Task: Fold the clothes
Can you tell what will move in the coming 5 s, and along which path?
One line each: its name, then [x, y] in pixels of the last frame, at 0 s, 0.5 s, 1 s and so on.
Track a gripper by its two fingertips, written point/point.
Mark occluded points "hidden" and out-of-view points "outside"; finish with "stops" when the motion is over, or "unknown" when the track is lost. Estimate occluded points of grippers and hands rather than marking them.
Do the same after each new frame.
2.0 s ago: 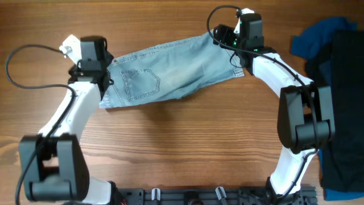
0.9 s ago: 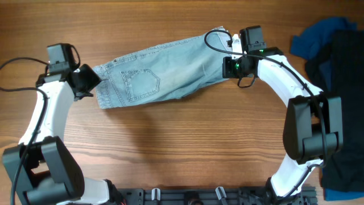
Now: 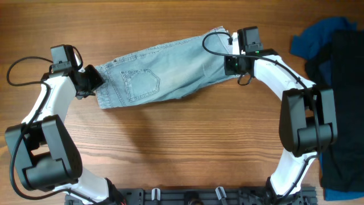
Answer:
robot's left gripper: [94, 86]/[102, 79] [91, 87]/[102, 78] [98, 84]/[100, 81] [89, 82]/[97, 75] [98, 79]/[100, 78] [89, 76]/[89, 76] [70, 69]/[79, 61] [111, 81]/[121, 73] [111, 94]/[121, 87] [107, 85]/[111, 82] [137, 95]/[139, 93]
robot's right gripper: [231, 65]/[231, 65] [233, 71]/[233, 71] [233, 71]/[233, 71] [233, 71]/[233, 71] [233, 71]/[233, 71] [233, 71]/[233, 71] [232, 71]/[232, 71] [215, 63]/[215, 63] [202, 86]/[202, 86] [208, 86]/[208, 86] [208, 76]/[208, 76]

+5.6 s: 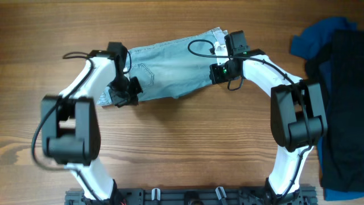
light blue denim shorts: [166, 69] [167, 69] [176, 77] [179, 79] [180, 80] stops
robot's left gripper: [137, 103]/[137, 103] [130, 84]/[134, 82] [126, 81]/[127, 81] [126, 75]/[129, 74] [132, 66]/[134, 65] [137, 58]/[137, 58] [132, 50]/[133, 50] [157, 80]/[157, 80] [159, 94]/[160, 93] [157, 96]/[157, 96] [156, 89]/[156, 89]
robot's right gripper: [212, 77]/[212, 77] [222, 67]/[222, 67] [232, 92]/[232, 92] [225, 69]/[225, 69] [224, 65]/[224, 65] [233, 58]/[233, 58] [224, 48]/[224, 48] [220, 66]/[220, 66] stops

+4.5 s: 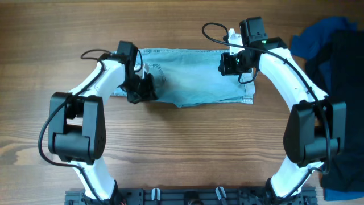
robot's left gripper: [156, 98]/[156, 98] [156, 86]/[156, 86] [156, 101]/[156, 101] [153, 88]/[153, 88] [136, 81]/[136, 81] [130, 80]/[130, 80] stops
robot's right gripper: [220, 69]/[220, 69] [220, 69]/[220, 69] [220, 72]/[220, 72] [190, 78]/[190, 78] [186, 95]/[186, 95] [187, 105]/[187, 104] [183, 76]/[183, 76] [182, 67]/[182, 67] [176, 75]/[176, 75] [175, 63]/[175, 63] [174, 58]/[174, 58]

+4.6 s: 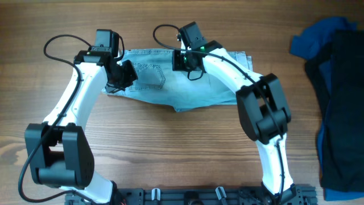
light blue denim shorts: [180, 78] [180, 78] [180, 78] [180, 78] [180, 78] [178, 78] [177, 79] [177, 79] [178, 79] [178, 78] [166, 77]
robot's left gripper: [130, 82]/[130, 82] [130, 82]/[130, 82] [130, 78]/[130, 78] [95, 88]/[116, 72] [105, 96]/[124, 79] [117, 91]/[118, 90] [99, 93]/[118, 76] [97, 87]/[118, 75] [110, 82]/[115, 79] [114, 79]/[116, 78] [101, 45]/[106, 43]
robot's right gripper: [176, 65]/[176, 65] [175, 56]/[175, 56] [176, 54]/[177, 54] [181, 74]/[181, 74] [173, 86]/[173, 86] [174, 85]/[174, 85] [173, 79]/[173, 79] [172, 77]/[172, 77] [172, 76]/[172, 76] [168, 81]/[168, 81] [168, 82]/[168, 82]

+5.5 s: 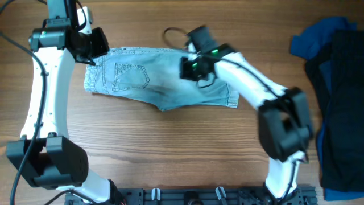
light blue denim shorts: [164, 77] [164, 77] [164, 77] [164, 81] [164, 81] [164, 81] [164, 81] [176, 80] [194, 77] stops
robot's left gripper: [102, 48]/[107, 47] [107, 65]/[119, 60] [108, 67]/[119, 62] [108, 67]/[119, 62] [108, 66]/[119, 62] [108, 66]/[120, 62] [108, 67]/[120, 62] [129, 58]/[134, 56] [185, 74]/[185, 74] [190, 86]/[190, 86] [197, 103]/[197, 103]
robot's right gripper: [182, 75]/[183, 75] [226, 82]/[235, 84] [233, 84]/[237, 85] [235, 92]/[236, 92] [232, 94]/[239, 96] [228, 84]/[243, 90] [227, 84]/[236, 86] [243, 84]/[244, 84] [256, 56]/[256, 56] stops

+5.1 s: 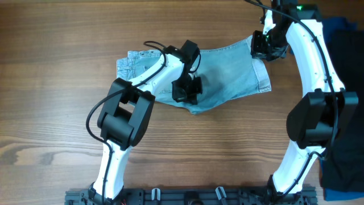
light blue denim shorts: [196, 76] [196, 76] [196, 75] [196, 75] [193, 72] [172, 72] [163, 75] [158, 77] stops
robot's left gripper: [197, 103]/[197, 103] [193, 79]/[193, 79] [196, 63]/[196, 63] [192, 60]/[192, 60] [116, 38]/[116, 38] [87, 57]/[87, 57] [86, 61]/[86, 61] [85, 61]/[85, 61] [85, 61]/[85, 61] [129, 36]/[129, 36] [173, 64]/[173, 64]
robot's right gripper: [255, 56]/[255, 56] [255, 55]/[256, 56] [254, 55]/[255, 56] [254, 54]/[254, 54] [246, 46]/[246, 46] [191, 43]/[191, 43] [150, 67]/[151, 67] [135, 64]/[136, 64] [116, 69]/[130, 66] [225, 41]/[252, 48] [235, 24]/[261, 32]

